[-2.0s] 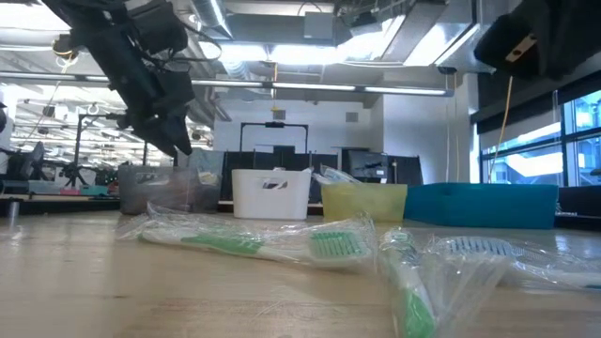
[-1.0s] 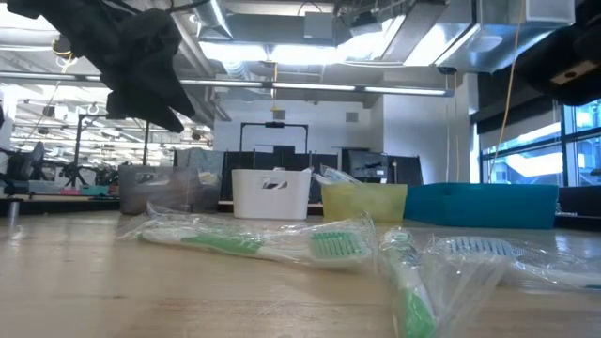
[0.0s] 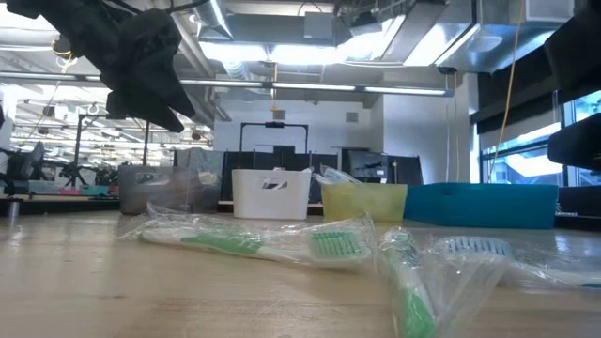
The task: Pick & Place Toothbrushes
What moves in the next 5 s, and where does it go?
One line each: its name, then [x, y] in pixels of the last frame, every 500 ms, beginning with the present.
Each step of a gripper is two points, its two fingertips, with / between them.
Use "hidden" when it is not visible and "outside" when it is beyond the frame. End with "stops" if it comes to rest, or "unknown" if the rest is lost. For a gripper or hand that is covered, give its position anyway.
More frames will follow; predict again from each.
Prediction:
wrapped blue toothbrush: [544, 265] [580, 266] [525, 228] [469, 190] [413, 152] [373, 128] [363, 120] [368, 126] [362, 153] [362, 165] [363, 173]
wrapped green toothbrush: [415, 284] [426, 284] [429, 283] [431, 281] stops
robot's left gripper: [182, 130]/[192, 116] [182, 130]/[192, 117] [183, 130]/[192, 117] [178, 129]/[183, 115] [165, 131]/[163, 116] [179, 138]/[172, 120] [178, 149]/[166, 130] [183, 142]/[172, 119] [183, 142]/[171, 119] [182, 142]/[171, 119] [186, 140]/[165, 125]
robot's right gripper: outside outside outside [485, 157]/[484, 157] [436, 163]/[436, 162] [382, 142]/[383, 142] [365, 130]/[367, 131] [369, 132]/[371, 133] [362, 161]/[363, 161] [365, 177]/[367, 178] [372, 183]/[375, 184]

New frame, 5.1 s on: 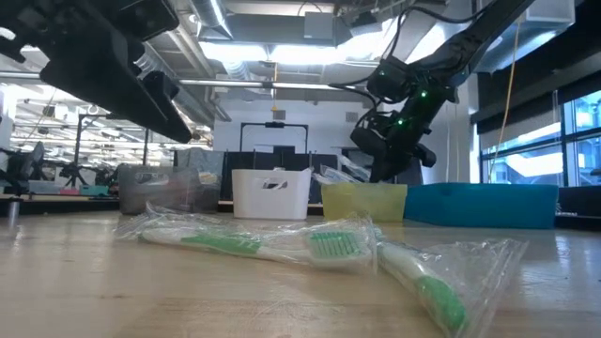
wrapped green toothbrush: [263, 231] [263, 231] [263, 231] [263, 231] [263, 232] [263, 232] [263, 229] [260, 214] [263, 179] [280, 145] [302, 117]
wrapped green toothbrush: [434, 280] [434, 280] [434, 280] [434, 280] [434, 280] [431, 280] [440, 276] [449, 273] stops
robot's left gripper: [187, 139]/[164, 127] [201, 142]/[164, 134] [204, 181]/[169, 182] [199, 193]/[173, 196] [196, 222]/[168, 229] [194, 231]/[173, 236] [181, 234]/[177, 235] [171, 228]/[168, 229] [185, 190]/[183, 190] [215, 167]/[214, 168] [252, 148]/[252, 148]
robot's right gripper: [372, 184]/[375, 184] [377, 190]/[381, 190] [373, 189]/[380, 190] [366, 186]/[380, 189] [367, 177]/[378, 180] [368, 162]/[374, 165] [379, 151]/[382, 153] [385, 144]/[387, 145] [411, 150]/[411, 150] [432, 139]/[430, 140] [411, 108]/[410, 110]

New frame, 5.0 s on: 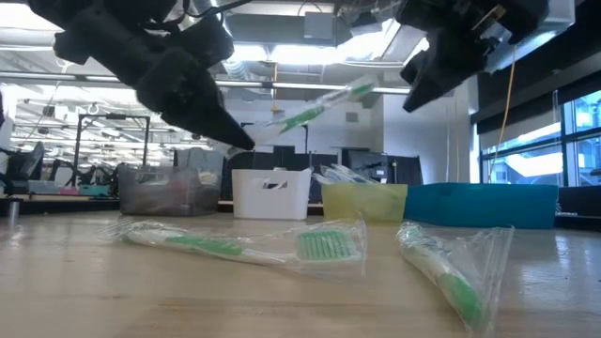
wrapped green toothbrush: [302, 117] [312, 74] [320, 36] [321, 27] [321, 25] [322, 25] [339, 44] [368, 73] [399, 104] [418, 117] [443, 115]
robot's left gripper: [252, 148]/[252, 148] [279, 118]/[279, 118] [297, 71]/[297, 70] [299, 65]/[299, 63] [299, 64]/[300, 63] [298, 67]/[299, 65] [295, 77]/[298, 71] [293, 86]/[297, 76] [291, 93]/[292, 83] stops
robot's right gripper: [411, 108]/[410, 110] [367, 77]/[366, 79] [341, 48]/[341, 52] [327, 16]/[330, 35] [321, 6]/[324, 18] [323, 13]/[324, 17] [328, 32]/[329, 34] [364, 65]/[365, 67] [389, 97]/[390, 98] [410, 104]/[411, 105] [434, 105]/[436, 106]

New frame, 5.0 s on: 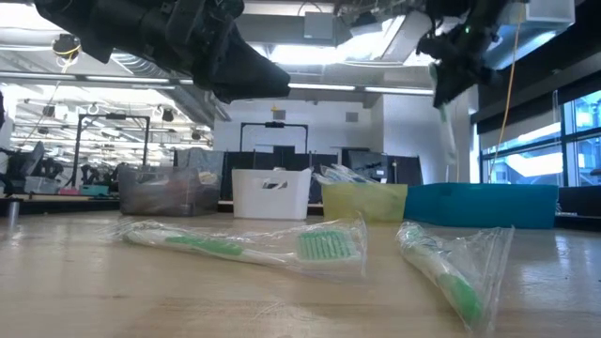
wrapped green toothbrush: [443, 115] [462, 152] [466, 171] hidden hidden hidden hidden hidden hidden hidden hidden
robot's left gripper: [289, 92]/[289, 82] [289, 92]/[289, 82] [288, 94]/[288, 85] [288, 95]/[288, 85] [288, 95]/[287, 86] [283, 100]/[276, 89] [257, 104]/[241, 91] [228, 136]/[204, 120] [199, 190]/[167, 180] [184, 237]/[151, 236] [177, 254]/[143, 258]
robot's right gripper: [434, 105]/[436, 106] [453, 149]/[456, 149] [459, 170]/[462, 170] [444, 186]/[447, 186] [433, 190]/[435, 190] [433, 160]/[434, 160] [433, 144]/[434, 144] [430, 149]/[432, 150] [425, 156]/[427, 157] [420, 150]/[420, 150] [420, 148]/[421, 150]

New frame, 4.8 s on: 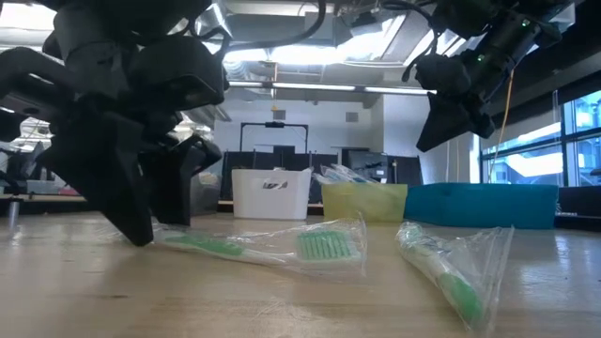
wrapped green toothbrush: [242, 248] [237, 245] [228, 239] [237, 202] [273, 150] [308, 91] [333, 46] [363, 52] stops
robot's left gripper: [178, 244]/[144, 245] [170, 256]/[153, 260] [155, 253]/[150, 254] [168, 203]/[164, 204] [226, 170]/[224, 171] [284, 118]/[284, 117] [315, 78]/[315, 76] [349, 81]/[350, 79] [351, 83]/[352, 81] [351, 85]/[352, 83] [349, 93]/[352, 90]
robot's right gripper: [420, 148]/[421, 150] [421, 149]/[421, 149] [421, 149]/[422, 150] [445, 151]/[445, 151] [453, 160]/[452, 162] [431, 97]/[430, 100] [403, 76]/[398, 84] [374, 65]/[372, 81] [359, 61]/[360, 76] [358, 53]/[358, 57] [358, 57]/[358, 59]

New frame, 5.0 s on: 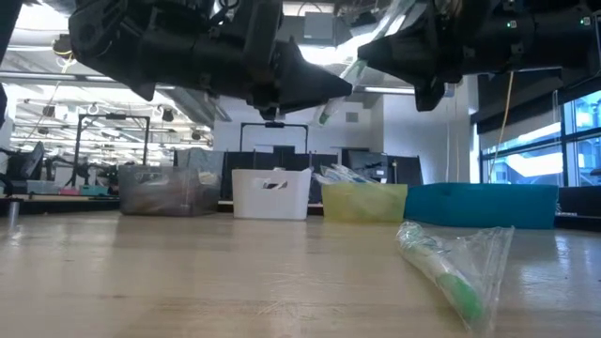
wrapped green toothbrush: [367, 53] [373, 75] [386, 90] [402, 102] [422, 109] [441, 115] [455, 132] [460, 165] [464, 183] hidden hidden
robot's left gripper: [349, 93]/[352, 90] [345, 107]/[352, 97] [341, 121]/[349, 110] [328, 140]/[334, 128] [317, 146]/[323, 136] stops
robot's right gripper: [358, 57]/[358, 59] [360, 81]/[360, 83] [377, 104]/[377, 105] [396, 107]/[397, 108] [417, 105]/[418, 106] [432, 92]/[434, 93] [448, 129]/[451, 129] [460, 167]/[462, 167] [470, 189]/[473, 189] [449, 194]/[453, 194] [451, 193]/[453, 193]

